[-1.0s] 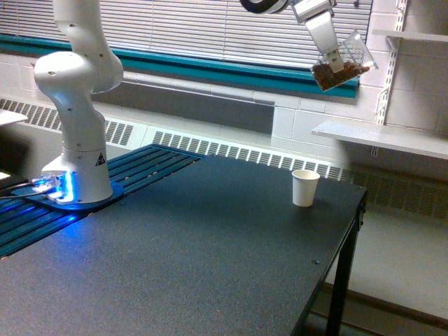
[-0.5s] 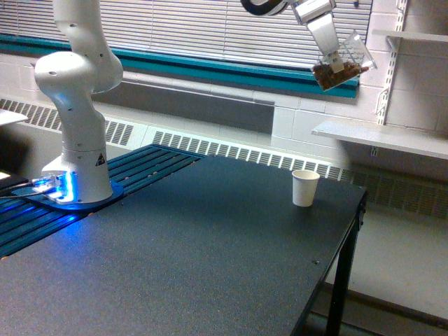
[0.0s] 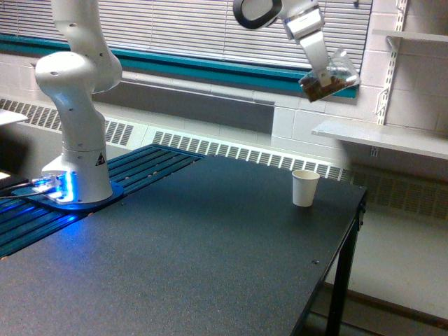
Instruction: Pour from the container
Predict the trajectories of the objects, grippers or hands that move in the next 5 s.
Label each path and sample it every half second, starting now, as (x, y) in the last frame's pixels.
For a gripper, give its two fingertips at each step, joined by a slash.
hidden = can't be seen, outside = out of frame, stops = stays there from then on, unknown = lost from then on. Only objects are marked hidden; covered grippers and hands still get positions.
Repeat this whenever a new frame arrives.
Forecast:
clear beaker: (330, 76) (314, 91) (304, 106) (295, 121) (288, 131) (282, 139) (279, 146) (280, 151) (281, 153) stops
brown granules: (323, 87) (305, 103) (296, 117) (286, 132) (278, 141) (272, 149) (268, 155) (270, 158) (270, 160) (272, 160) (277, 160)
gripper: (325, 85)/(324, 85) (307, 101)/(306, 100) (294, 115)/(294, 114) (290, 128)/(289, 127) (284, 137)/(283, 136) (276, 145)/(275, 144) (275, 152)/(274, 151) (277, 156)/(276, 155) (276, 157)/(275, 156) (278, 156)/(277, 156) (280, 155)/(278, 154)

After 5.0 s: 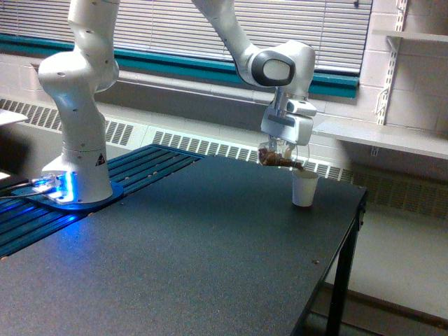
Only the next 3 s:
brown granules: (277, 160) (278, 160) (281, 161) (288, 165) (298, 172) (305, 177) (305, 178)
gripper: (280, 155)/(278, 154) (280, 154)/(278, 154) (280, 153)/(279, 152) (278, 151)/(277, 151) (279, 149)/(278, 149) (279, 147)/(277, 146) (278, 144)/(276, 143)

